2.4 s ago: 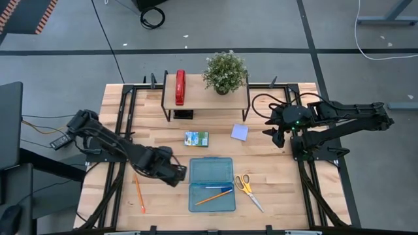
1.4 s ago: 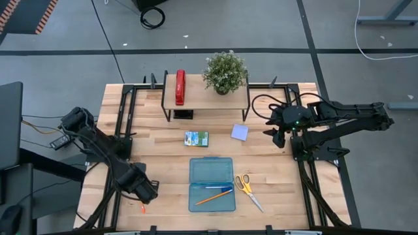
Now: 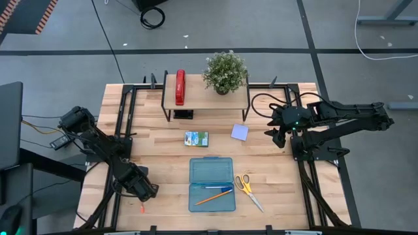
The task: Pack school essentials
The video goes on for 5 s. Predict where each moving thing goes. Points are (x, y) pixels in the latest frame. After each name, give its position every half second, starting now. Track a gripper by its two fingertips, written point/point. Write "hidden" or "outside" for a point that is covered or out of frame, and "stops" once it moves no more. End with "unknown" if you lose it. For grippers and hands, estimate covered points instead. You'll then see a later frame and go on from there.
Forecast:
orange pencil: (140, 193) (143, 193) (147, 192) hidden (207, 180) (213, 191) (211, 194) (211, 191) stops
robot's left gripper: (139, 192)/(142, 193) (143, 192)/(144, 192) (155, 189)/(156, 190) (192, 169)/(193, 170) (207, 185)/(207, 187) (209, 193)/(209, 194) (207, 193)/(206, 197) (210, 187)/(211, 196) (218, 177)/(219, 185) (201, 168)/(201, 175) (196, 171)/(196, 177)
robot's right gripper: (265, 133)/(268, 125) (265, 133)/(268, 125) (265, 133)/(267, 125) (267, 136)/(270, 128) (277, 143)/(281, 136) (278, 142)/(281, 135) (278, 142)/(281, 135) (278, 144)/(282, 138) (264, 158)/(269, 151) (242, 184)/(248, 177) (235, 183)/(242, 177)

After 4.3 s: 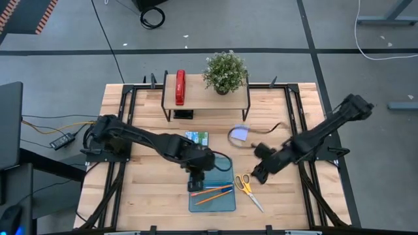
robot's left gripper: (204, 171)/(204, 179) (197, 168)/(197, 174) (195, 173)/(195, 178) (195, 173)/(196, 177) (196, 172)/(196, 176) (196, 172)/(196, 176) (196, 172)/(196, 175) (186, 180)/(187, 183) (189, 190)/(189, 192) (192, 192)/(192, 194) (195, 192)/(195, 194)
robot's right gripper: (250, 175)/(256, 169) (236, 184)/(243, 178) (235, 182)/(241, 176) (235, 182)/(241, 176) (233, 184)/(239, 177) (233, 187)/(239, 180) (231, 188)/(237, 181) (233, 190)/(238, 183) (231, 187)/(237, 180) stops

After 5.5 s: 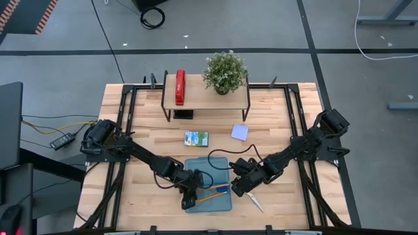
robot's right gripper: (231, 183)/(237, 175) (231, 185)/(235, 176) (229, 191)/(229, 179) (226, 187)/(227, 176) (224, 189)/(224, 178) (223, 190)/(223, 184) (225, 187)/(225, 185) (219, 192)/(218, 190) (224, 196)/(223, 194) (223, 196)/(222, 193) (221, 197)/(219, 190)

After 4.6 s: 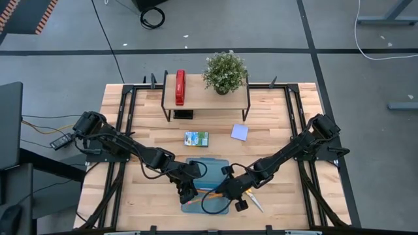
orange pencil: (206, 191) (206, 191) (207, 191) (207, 191) (207, 191) (209, 193) (208, 192) (207, 190) (207, 189) (208, 181) (209, 172)
orange pencil: (205, 198) (204, 193) (204, 193) (204, 193) (205, 193) (205, 193) (205, 193) (206, 193) (206, 192) (206, 184) (208, 174)
blue and white pen: (211, 189) (211, 189) (211, 189) (211, 189) (211, 189) (211, 189) (212, 189) (212, 189) (211, 188) (212, 180) (213, 171)
teal plastic pencil case: (206, 185) (206, 185) (206, 185) (206, 185) (206, 186) (206, 186) (206, 187) (206, 187) (206, 186) (206, 178) (207, 169)
robot's left gripper: (197, 194)/(197, 195) (197, 194)/(198, 195) (197, 188)/(197, 189) (195, 199)/(195, 201) (195, 192)/(195, 197) (196, 197)/(196, 203) (196, 212)/(195, 214) (199, 201)/(199, 202) (195, 204)/(195, 207) (196, 190)/(196, 193) (197, 181)/(197, 184)
robot's right gripper: (223, 197)/(221, 193) (221, 197)/(219, 190) (228, 192)/(227, 185) (241, 168)/(242, 161) (242, 167)/(244, 160) (243, 167)/(244, 161) (243, 164)/(244, 157) (244, 163)/(245, 156) (244, 163)/(246, 156) (240, 154)/(242, 148) (235, 174)/(235, 167)

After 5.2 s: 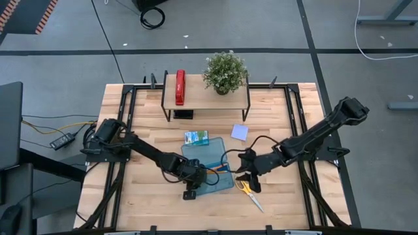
yellow-handled scissors: (248, 191) (250, 192) (252, 189) (255, 186) (257, 182) (257, 180) (257, 180) (257, 180) (259, 178) (249, 176) (226, 178)
robot's left gripper: (198, 181)/(198, 184) (201, 179)/(201, 182) (203, 180)/(203, 183) (211, 181)/(211, 184) (211, 181)/(212, 183) (211, 177)/(211, 179) (210, 174)/(210, 175) (210, 172)/(210, 173) (212, 172)/(213, 173) (212, 166)/(212, 167) (206, 148)/(207, 149)
robot's right gripper: (236, 180)/(236, 173) (243, 189)/(245, 184) (247, 185)/(250, 181) (248, 181)/(251, 178) (249, 179)/(250, 178) (250, 173)/(250, 173) (260, 182)/(263, 176) (261, 188)/(263, 180) (262, 182)/(263, 180) (259, 179)/(260, 176) (223, 175)/(223, 172)

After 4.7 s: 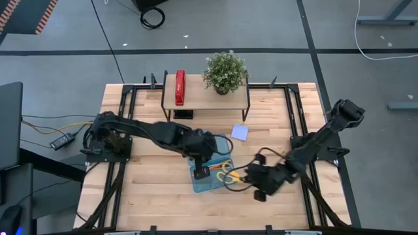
orange pencil: (212, 168) (212, 168) (212, 168) (212, 168) (213, 172) (215, 180) (217, 187) stops
orange pencil: (212, 170) (212, 170) (212, 170) (212, 170) (213, 174) (215, 182) (218, 190) stops
blue and white pen: (216, 165) (216, 165) (216, 165) (217, 166) (218, 171) (220, 178) (222, 186) stops
teal plastic pencil case: (211, 163) (211, 163) (211, 163) (211, 164) (213, 169) (214, 177) (216, 184) stops
yellow-handled scissors: (236, 177) (218, 178) (211, 179) (211, 180) (213, 184) (216, 192) (219, 200) stops
robot's left gripper: (211, 159)/(211, 159) (205, 146)/(205, 146) (203, 146)/(204, 147) (204, 144)/(204, 145) (204, 141)/(204, 142) (205, 154)/(206, 155) (209, 164)/(210, 166) (202, 158)/(203, 160) (196, 153)/(197, 155) (192, 152)/(193, 154) (191, 152)/(192, 152)
robot's right gripper: (244, 180)/(245, 178) (214, 176)/(214, 174) (219, 177)/(219, 171) (223, 156)/(224, 149) (232, 170)/(232, 163) (231, 169)/(231, 163) (238, 177)/(238, 171) (234, 171)/(234, 164) (241, 176)/(241, 170) (236, 176)/(237, 170) (237, 175)/(237, 169)

